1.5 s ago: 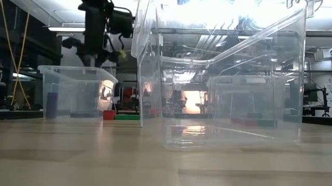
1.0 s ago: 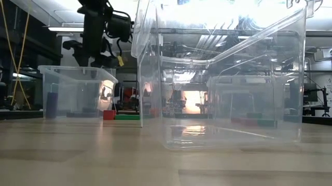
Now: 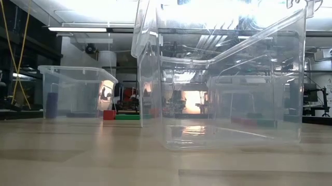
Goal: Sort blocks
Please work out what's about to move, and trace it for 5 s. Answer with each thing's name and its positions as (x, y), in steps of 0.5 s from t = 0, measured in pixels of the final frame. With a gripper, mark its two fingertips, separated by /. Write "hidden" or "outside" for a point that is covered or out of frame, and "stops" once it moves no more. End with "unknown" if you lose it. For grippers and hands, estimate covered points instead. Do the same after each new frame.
robot's left gripper: outside (142, 40)/(147, 37) (138, 79)/(139, 79) (130, 97)/(130, 97) (118, 105)/(118, 105) (124, 109)/(124, 109) (144, 108)/(144, 108) (149, 96)/(149, 96) (152, 97)/(149, 99) (150, 104)/(147, 105) (149, 112)/(146, 113)
robot's right gripper: outside outside/(194, 6) outside/(194, 2) outside/(195, 1) outside/(197, 7) outside/(197, 7) outside/(197, 7) outside/(197, 7) outside/(198, 7) outside/(198, 8) outside/(200, 11)

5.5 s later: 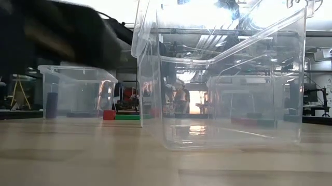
purple block: (169, 108) (137, 62) (112, 47) (96, 60) (88, 95) (86, 114) stops
robot's left gripper: (146, 112)/(146, 112) (145, 61)/(146, 61) (118, 27)/(119, 26) (103, 59)/(104, 59) (93, 60)/(102, 59) (118, 5)/outside outside (121, 2)/outside (121, 2)/outside outside outside
robot's right gripper: outside/(200, 12) outside/(200, 11) outside/(200, 11) outside/(199, 9) outside/(199, 9) outside/(222, 19) outside outside outside outside (233, 29)/(239, 29)

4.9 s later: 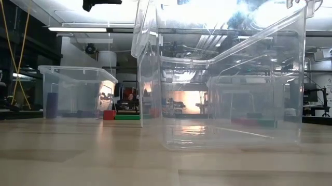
large clear plastic bin: (220, 73) (220, 73) (220, 73) (220, 73) (220, 73) (220, 73) (220, 73) (202, 74) stops
dark green block: (267, 123) (267, 123) (267, 123) (267, 123) (267, 123) (267, 123) (267, 123) (254, 119) stops
long red block: (244, 122) (244, 122) (244, 122) (244, 122) (244, 122) (244, 122) (235, 121) (232, 121) stops
robot's right gripper: (236, 18)/(242, 19) (237, 66)/(243, 66) (232, 74)/(245, 76) (244, 55)/(259, 60) (264, 107)/(288, 111) (256, 120)/(280, 123) (263, 127)/(282, 128) (236, 63)/(243, 65) (242, 64)/(251, 65) (228, 59)/(242, 62) (225, 57)/(238, 60)

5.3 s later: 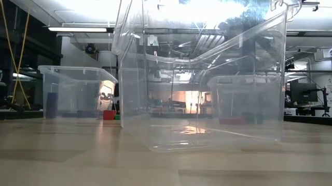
robot's left gripper: outside outside outside outside (102, 20)/(101, 16) (167, 22)/(166, 20) (177, 21)/(177, 18) (176, 22)/(176, 19) (175, 22)/(175, 18) (131, 31)/(131, 22) (118, 10)/outside
robot's right gripper: (224, 57)/(238, 60) (224, 57)/(238, 60) (224, 56)/(237, 60) (223, 56)/(236, 60) outside/(192, 9) outside (185, 0)/(184, 15) (177, 3)/(177, 11) (178, 6)/(179, 12) (205, 28)/(206, 31) (239, 74)/(243, 73)

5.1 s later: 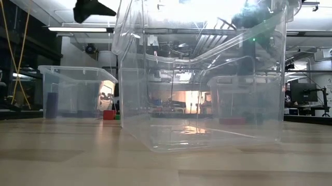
dark green block: (254, 119) (254, 119) (254, 119) (254, 119) (254, 119) (254, 119) (244, 115) (238, 114) stops
robot's left gripper: (117, 8)/outside outside (115, 4)/outside (115, 4)/outside (115, 5)/outside (114, 6)/outside (113, 8)/outside (115, 7)/outside (127, 14)/(134, 2) (132, 72)/(138, 69) (133, 97)/(134, 97)
robot's right gripper: (239, 75)/(244, 75) (231, 63)/(240, 65) (241, 63)/(253, 68) (253, 107)/(269, 110) (248, 112)/(263, 115) (244, 118)/(258, 121) (230, 90)/(237, 94) (237, 63)/(244, 63) (226, 54)/(242, 60) (214, 30)/(227, 44) (211, 22)/(224, 38)

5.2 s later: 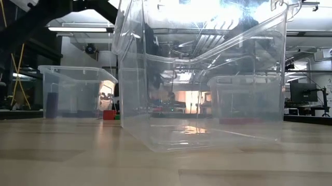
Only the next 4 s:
long green block: (132, 117) (132, 117) (136, 108) (145, 96) (156, 99) (166, 102) (162, 112) (155, 118) (155, 118)
robot's left gripper: (131, 103)/(132, 104) (128, 112)/(129, 114) (129, 112)/(129, 112) (165, 56)/(167, 55) (209, 34)/(212, 32) (208, 49)/(216, 44) (199, 47)/(209, 36) (147, 83)/(156, 79) (139, 103)/(146, 103)
robot's right gripper: (211, 22)/(224, 38) (211, 22)/(224, 38) (211, 23)/(224, 39) (206, 12)/(216, 30) outside outside outside outside outside

